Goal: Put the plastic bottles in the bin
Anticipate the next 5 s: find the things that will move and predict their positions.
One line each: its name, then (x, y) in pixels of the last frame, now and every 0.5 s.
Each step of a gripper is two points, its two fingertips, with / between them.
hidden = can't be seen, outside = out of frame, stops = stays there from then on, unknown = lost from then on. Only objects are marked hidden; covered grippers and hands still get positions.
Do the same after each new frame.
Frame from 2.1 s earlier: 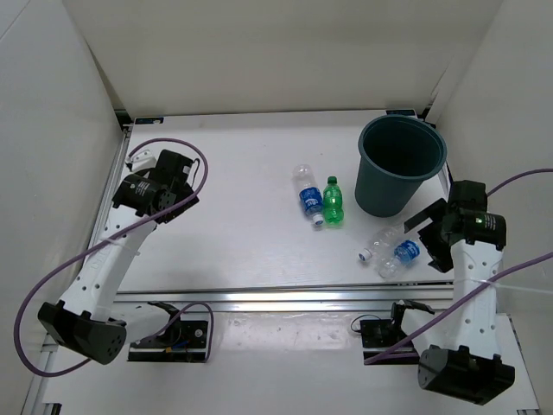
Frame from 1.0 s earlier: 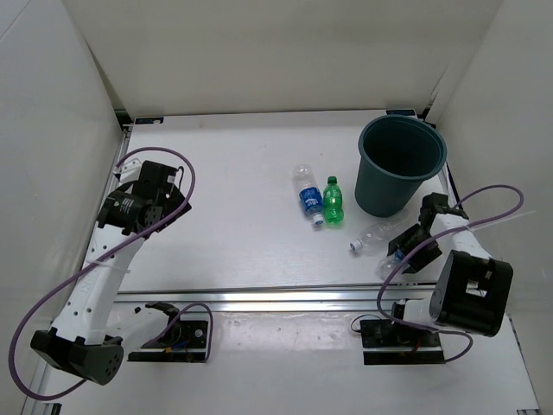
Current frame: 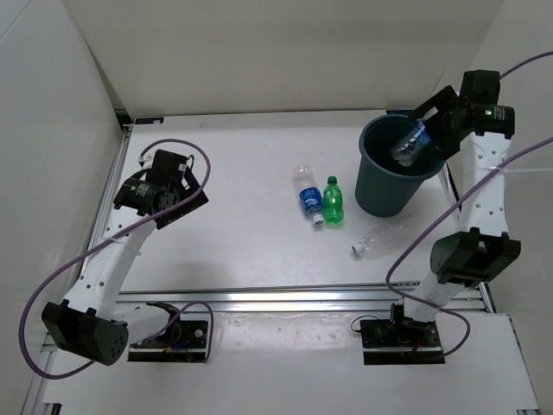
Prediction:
small clear bottle with blue label: (412, 143) hidden (408, 171) (401, 176) (401, 176) hidden hidden (404, 174) (409, 170) stops
clear unlabelled bottle: (382, 237) (381, 236) (382, 239) (381, 236) (388, 213) (407, 163) (406, 156) (390, 165) (385, 169) stops
large clear bottle with blue label: (308, 195) (308, 195) (308, 195) (308, 195) (308, 195) (308, 195) (308, 195) (308, 195) (308, 195) (313, 184) (305, 92)
green plastic bottle: (333, 201) (333, 201) (333, 201) (333, 201) (333, 201) (333, 201) (333, 201) (333, 201) (333, 201) (344, 204) (332, 206)
robot's left gripper: (172, 218)/(201, 202) (182, 206)/(211, 190) (182, 205)/(211, 190) (182, 204)/(212, 190) (187, 202)/(216, 189) (199, 195)/(222, 181) (226, 153)/(252, 137) (274, 160)/(297, 148) (289, 180)/(311, 171) (310, 193)/(319, 190) (295, 88)/(302, 82)
robot's right gripper: (409, 121)/(428, 148) (415, 181)/(429, 212) (384, 223)/(394, 252) (379, 221)/(391, 247) (382, 224)/(389, 238) (420, 135)/(429, 152) (409, 129)/(434, 152) (422, 116)/(447, 142) (420, 119)/(445, 145) (420, 133)/(446, 159) (430, 155)/(452, 184)

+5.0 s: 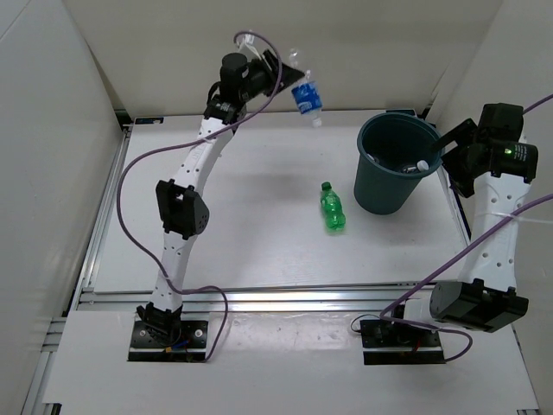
small clear bottle with blue label: (409, 170) (409, 170) (403, 160) (401, 153) stops
large clear bottle with blue label: (305, 88) (352, 66) (385, 135) (392, 165) stops
green plastic bottle: (332, 207) (322, 208) (322, 208) (326, 208) (331, 207) (339, 211) (346, 226) (345, 231) (345, 231) (346, 232) (337, 223)
robot's left gripper: (297, 80)/(304, 74) (342, 54)/(353, 53) (339, 88)/(362, 90) (283, 124)/(304, 120) (304, 185)/(323, 180) (325, 195)/(343, 191) (336, 209)/(341, 207) (324, 196)/(339, 190) (324, 218)/(342, 213) (332, 226)/(350, 222) (341, 230)/(354, 226)
robot's right gripper: (430, 155)/(451, 184) (430, 162)/(454, 192) (430, 168)/(456, 197) (418, 168)/(441, 196) (414, 171)/(438, 199) (410, 178)/(434, 205) (411, 179)/(435, 205) (406, 182)/(429, 207) (403, 192)/(426, 218) (401, 204)/(424, 230) (404, 209)/(427, 235)

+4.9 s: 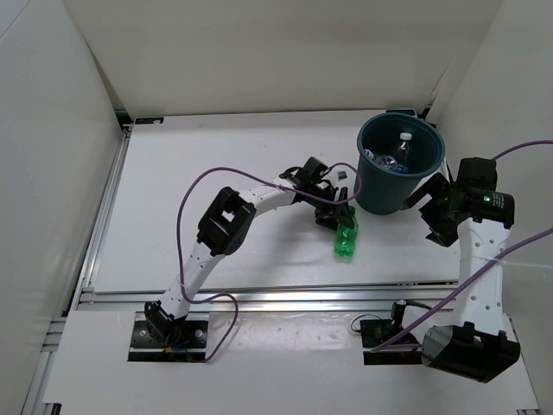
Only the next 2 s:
green plastic bottle: (347, 233) (315, 200) (352, 96) (377, 119) (382, 144)
robot's left gripper: (340, 230)/(354, 226) (313, 214)/(327, 207) (335, 78)/(349, 79) (369, 116)/(387, 117) (301, 124)/(324, 124)
robot's right gripper: (403, 209)/(427, 235) (404, 209)/(427, 235) (408, 203)/(431, 230) (429, 180)/(453, 209) (424, 169)/(445, 199)

